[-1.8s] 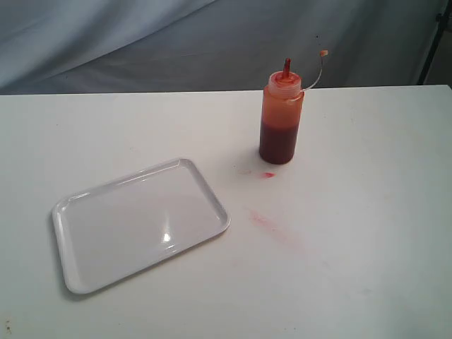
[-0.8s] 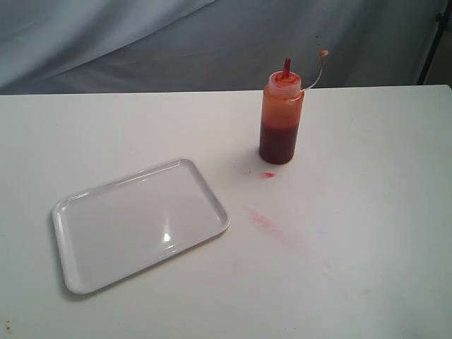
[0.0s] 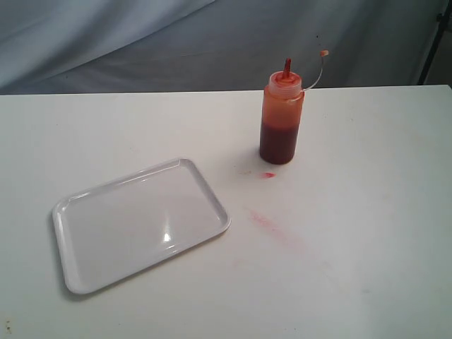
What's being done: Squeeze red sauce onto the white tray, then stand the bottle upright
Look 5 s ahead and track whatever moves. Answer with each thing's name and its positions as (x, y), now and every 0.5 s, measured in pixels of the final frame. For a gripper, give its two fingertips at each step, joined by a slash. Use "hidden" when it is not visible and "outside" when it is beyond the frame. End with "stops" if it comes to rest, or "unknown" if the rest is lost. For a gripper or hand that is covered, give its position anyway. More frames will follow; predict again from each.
robot's right gripper: outside outside outside (414, 65)/(414, 65) (354, 73)/(354, 73) (340, 82)/(340, 81) (322, 99)/(375, 69) (304, 133)/(349, 110) (290, 142)/(326, 119) (280, 133)/(312, 116) (271, 123)/(302, 103)

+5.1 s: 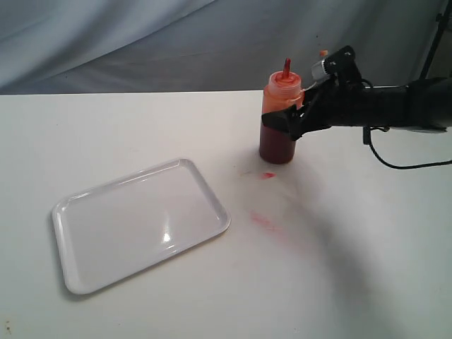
red sauce squeeze bottle: (280, 117) (281, 117) (281, 117) (281, 117) (280, 118) (270, 111) (249, 91) (228, 71) (204, 81) (192, 74) (157, 84)
robot's left gripper: outside outside outside outside outside outside outside outside outside outside outside/(34, 147)
robot's right gripper: (264, 120)/(296, 99) (257, 120)/(291, 96) (256, 133)/(288, 111) (253, 131)/(284, 109) (255, 124)/(283, 104) (258, 122)/(280, 106) (247, 100)/(267, 85) (204, 73)/(219, 52) (176, 90)/(190, 64) (166, 69)/(181, 49) (123, 84)/(137, 60)

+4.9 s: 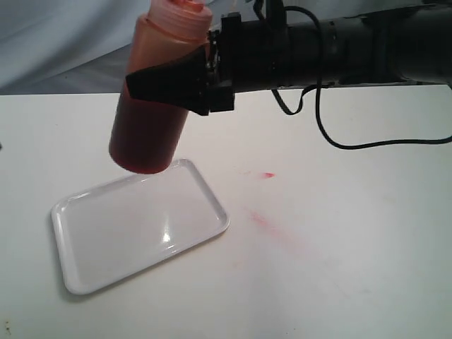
red sauce squeeze bottle: (158, 83) (154, 85) (132, 104) (111, 118) (102, 120) (95, 124) (78, 112) (77, 120) (86, 151) (88, 168) (85, 184)
robot's left gripper: outside (78, 137)/(115, 172) (106, 136)/(140, 191) (102, 133)/(139, 184) (118, 155)/(142, 191) (125, 161)/(144, 198) (66, 133)/(98, 169) (70, 140)/(103, 170) (78, 166)/(109, 194) (83, 179)/(112, 206) (81, 184)/(116, 214)
robot's right gripper: (132, 82)/(147, 58) (123, 83)/(138, 59) (105, 100)/(122, 75) (72, 127)/(92, 96) (68, 119)/(88, 90) (55, 127)/(77, 96) (38, 102)/(67, 80) (51, 129)/(78, 109) (60, 167)/(87, 144) (59, 182)/(85, 156) (53, 193)/(77, 165)

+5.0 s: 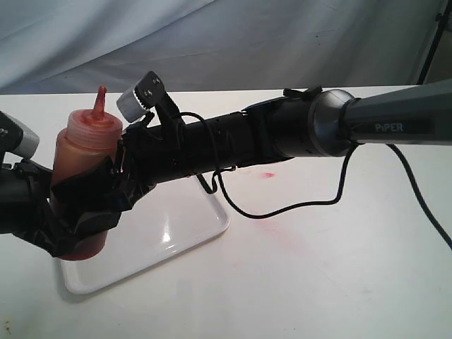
red sauce squeeze bottle: (85, 184) (93, 175) (93, 175) (86, 174) (63, 169) (41, 164) (37, 150) (34, 136) (53, 163) (66, 162) (79, 162)
robot's left gripper: (81, 184)/(116, 214) (81, 189)/(117, 217) (91, 195)/(119, 221) (86, 190)/(115, 218) (34, 177)/(72, 200) (23, 182)/(61, 211) outside/(14, 171) outside/(15, 166) (19, 127)/(23, 176) (28, 122)/(20, 170) (36, 113)/(21, 159)
robot's right gripper: (53, 193)/(77, 165) (65, 180)/(85, 153) (64, 184)/(83, 155) (63, 182)/(82, 154) (65, 192)/(92, 157) (116, 215)/(134, 177) (134, 184)/(155, 155) (154, 96)/(177, 65) (163, 120)/(180, 77) (145, 127)/(164, 81) (143, 118)/(168, 75)

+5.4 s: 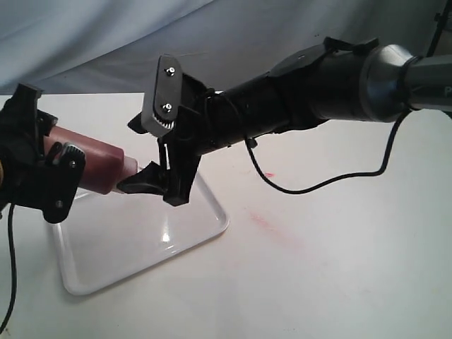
red sauce squeeze bottle: (89, 162) (103, 165) (103, 166) (102, 165) (101, 164) (102, 164) (103, 163) (104, 160) (104, 160) (105, 162) (107, 162)
robot's left gripper: (51, 118)/(36, 164) (75, 121)/(57, 165) (73, 121)/(55, 166) (72, 121)/(54, 166) (70, 121)/(52, 166) (71, 121)/(53, 166) (75, 123)/(56, 167) (75, 122)/(57, 166) (75, 122)/(57, 166) (77, 123)/(59, 167) (79, 124)/(60, 168)
robot's right gripper: (126, 183)/(136, 129) (108, 188)/(119, 130) (95, 201)/(114, 146) (96, 193)/(119, 141) (94, 191)/(118, 140) (88, 195)/(121, 134) (92, 193)/(127, 137) (96, 186)/(123, 144) (96, 185)/(122, 144) (86, 193)/(120, 140) (85, 195)/(122, 140)

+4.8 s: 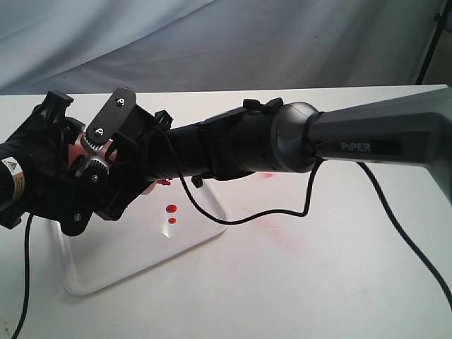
red sauce squeeze bottle: (107, 162) (107, 162) (107, 162) (107, 163) (107, 165) (107, 165) (107, 165) (108, 165) (109, 168) (110, 171) (94, 149)
robot's left gripper: (79, 124)/(60, 168) (79, 124)/(60, 168) (79, 124)/(60, 168) (79, 124)/(60, 168) (80, 124)/(61, 168) (80, 124)/(61, 168) (80, 124)/(60, 168) (81, 124)/(61, 168) (80, 124)/(61, 167) (72, 129)/(57, 175) (62, 119)/(66, 173)
robot's right gripper: (81, 196)/(119, 141) (87, 192)/(128, 141) (86, 192)/(127, 141) (85, 193)/(126, 141) (87, 191)/(118, 149) (87, 191)/(118, 149) (87, 191)/(118, 149) (87, 193)/(118, 148) (92, 187)/(126, 135) (147, 174)/(193, 125) (165, 176)/(212, 139)

